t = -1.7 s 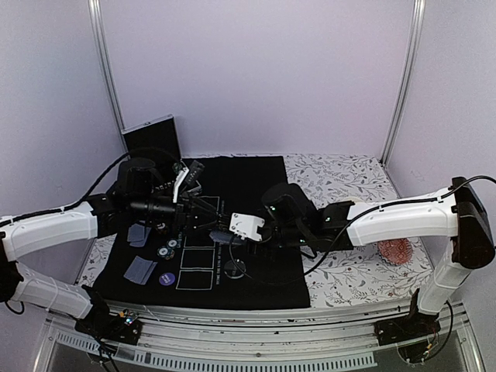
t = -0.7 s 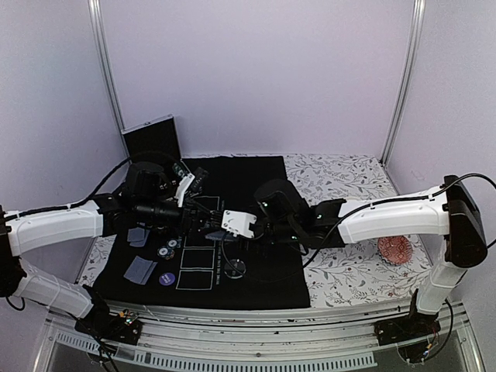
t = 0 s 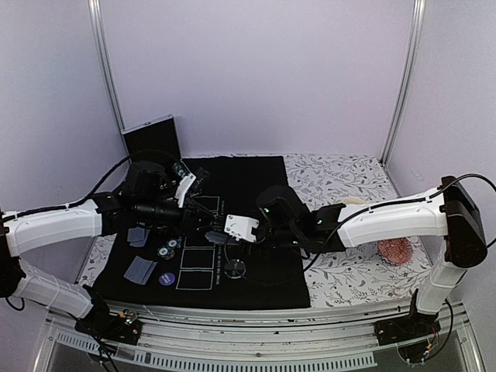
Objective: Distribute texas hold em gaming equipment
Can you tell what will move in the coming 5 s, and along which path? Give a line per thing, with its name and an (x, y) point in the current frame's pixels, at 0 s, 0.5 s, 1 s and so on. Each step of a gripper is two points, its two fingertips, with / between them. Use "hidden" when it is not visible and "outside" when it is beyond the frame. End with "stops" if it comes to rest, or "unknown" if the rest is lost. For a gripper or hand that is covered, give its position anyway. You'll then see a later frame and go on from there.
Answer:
two of diamonds card: (222, 236) (222, 236) (222, 235) (222, 235) (224, 233) (224, 224) (221, 213) (207, 231) (199, 258) (197, 273) (198, 275)
black-suit playing card: hidden hidden hidden hidden hidden hidden (254, 226) (269, 219) (275, 224) (275, 227) (274, 230)
blue-backed card deck: (225, 239) (226, 239) (226, 239) (226, 239) (231, 236) (237, 231) (252, 228) (269, 221) (275, 226) (275, 228) (274, 231)
left gripper: (224, 220)/(223, 227) (222, 218)/(221, 224) (219, 215)/(218, 221) (219, 215)/(218, 221) (218, 217)/(217, 220) (215, 213)/(215, 215) (208, 202)/(208, 204) (196, 221)/(196, 223) (189, 248)/(189, 250) (188, 264)/(187, 266) (189, 266)/(188, 268)
right gripper: (215, 226)/(219, 240) (216, 226)/(220, 240) (216, 226)/(220, 240) (216, 226)/(220, 240) (222, 224)/(225, 237) (230, 219)/(234, 233) (246, 216)/(248, 230) (265, 210)/(267, 223) (273, 216)/(274, 228) (273, 219)/(274, 231) (272, 222)/(274, 234)

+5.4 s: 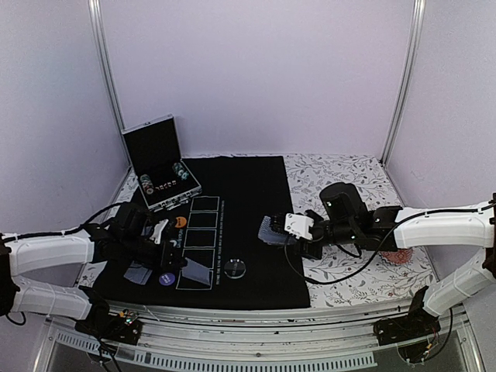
two of diamonds card: (196, 272) (196, 269) (195, 265) (191, 246) (185, 242) (177, 256) (175, 266) (179, 272) (184, 277) (184, 282) (185, 285)
left gripper: (188, 262)/(187, 264) (187, 260)/(186, 262) (186, 255)/(185, 258) (182, 236)/(181, 238) (178, 231)/(177, 233) (174, 247)/(172, 249) (175, 259)/(174, 261) (182, 267)/(180, 269) (189, 275)/(187, 277) (190, 280)/(188, 282) (191, 282)/(190, 284)

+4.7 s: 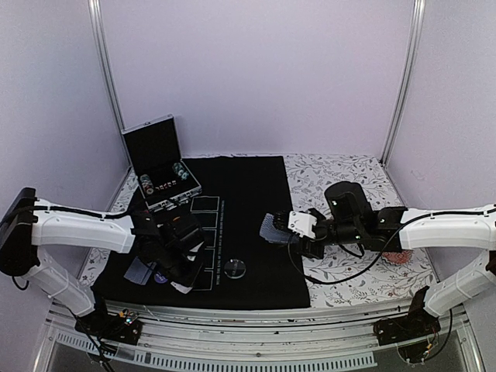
two of diamonds card: (183, 284) (187, 286) (187, 285) (187, 283) (188, 281) (188, 280) (188, 280) (190, 280) stops
black-suit playing card: (276, 229) (278, 228) (283, 228) (284, 228) (285, 229) (285, 229) (285, 229) (285, 229) (285, 230) (279, 232) (265, 235)
blue-backed card deck: (276, 230) (278, 229) (283, 230) (284, 230) (285, 230) (285, 231) (285, 231) (285, 231) (285, 231) (279, 233) (265, 237)
left gripper: (188, 282)/(187, 284) (194, 282)/(192, 284) (196, 279)/(194, 283) (198, 276)/(196, 282) (193, 265)/(190, 273) (183, 264)/(179, 270) (180, 274)/(175, 277) (185, 275)/(181, 277) (187, 275)/(184, 277) (196, 252)/(193, 256) (214, 219)/(212, 226)
right gripper: (275, 221)/(276, 233) (278, 220)/(278, 233) (283, 221)/(283, 233) (285, 221)/(284, 233) (285, 221)/(285, 233) (285, 222)/(285, 234) (285, 222)/(285, 234) (285, 222)/(285, 234) (285, 222)/(285, 234) (277, 224)/(278, 236) (263, 226)/(264, 240)

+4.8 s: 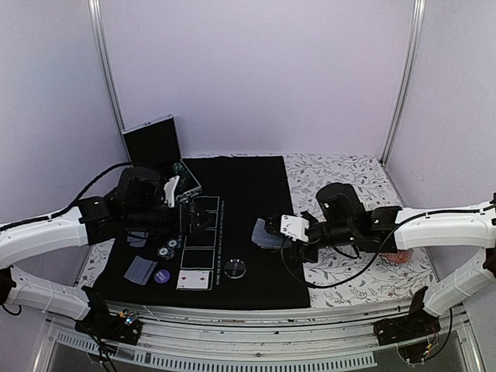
black-suit playing card: (268, 234) (261, 237) (253, 240) (247, 243) (244, 242) (241, 241) (240, 241) (240, 242) (213, 221) (171, 244) (169, 252)
blue-backed card deck: (268, 236) (261, 239) (254, 242) (248, 244) (248, 244) (248, 244) (248, 244) (250, 244) (261, 242) stops
left gripper: (210, 217)/(208, 223) (220, 221)/(218, 230) (230, 225)/(228, 236) (239, 229)/(237, 241) (239, 235)/(239, 239) (237, 236)/(236, 238) (231, 234)/(230, 236) (227, 233)/(226, 235) (201, 212)/(200, 214) (168, 238)/(165, 240) (173, 247)/(171, 249)
right gripper: (266, 226)/(267, 239) (258, 228)/(260, 241) (249, 230)/(252, 244) (243, 232)/(246, 246) (243, 232)/(246, 246) (243, 232)/(246, 246) (243, 233)/(246, 247) (246, 234)/(248, 247) (256, 232)/(258, 246) (259, 230)/(261, 244) (259, 229)/(261, 243)

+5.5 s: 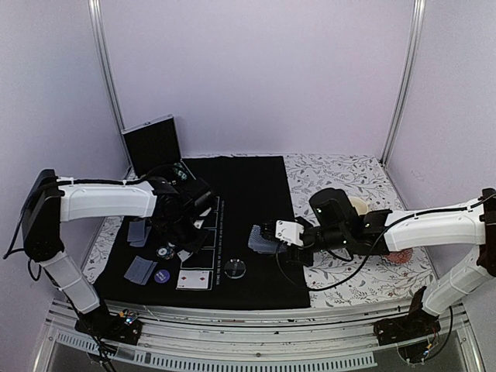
black-suit playing card: (184, 251) (198, 253) (198, 256) (198, 257) (197, 259) (195, 263) (195, 262) (197, 260) stops
left gripper: (192, 250)/(190, 251) (208, 252)/(204, 253) (204, 239)/(197, 239) (195, 242)/(192, 242) (194, 250)/(190, 251) (190, 254)/(186, 256) (192, 257)/(188, 258) (197, 261)/(193, 262) (202, 266)/(198, 267) (206, 265)/(202, 266) (209, 268)/(205, 270)

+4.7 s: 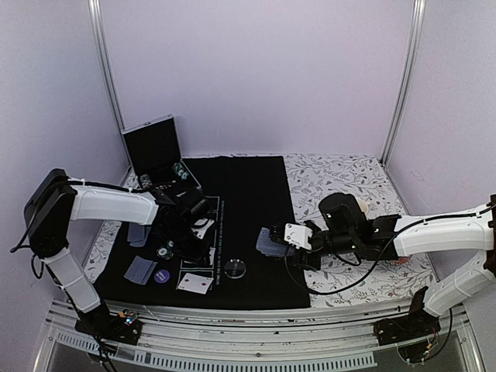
blue-backed card deck: (273, 243) (273, 243) (274, 242) (275, 241) (276, 240) (282, 238) (287, 236) stops
left gripper: (207, 263)/(203, 264) (209, 271)/(205, 273) (207, 276)/(203, 277) (206, 281)/(202, 282) (205, 284)/(201, 285) (207, 280)/(203, 281) (209, 265)/(205, 265) (210, 250)/(207, 251) (210, 256)/(206, 256) (208, 271)/(204, 272) (209, 278)/(205, 279)
right gripper: (270, 234)/(272, 246) (271, 234)/(272, 246) (272, 232)/(273, 245) (273, 231)/(274, 244) (275, 230)/(276, 243) (282, 227)/(282, 241) (288, 227)/(288, 240) stops

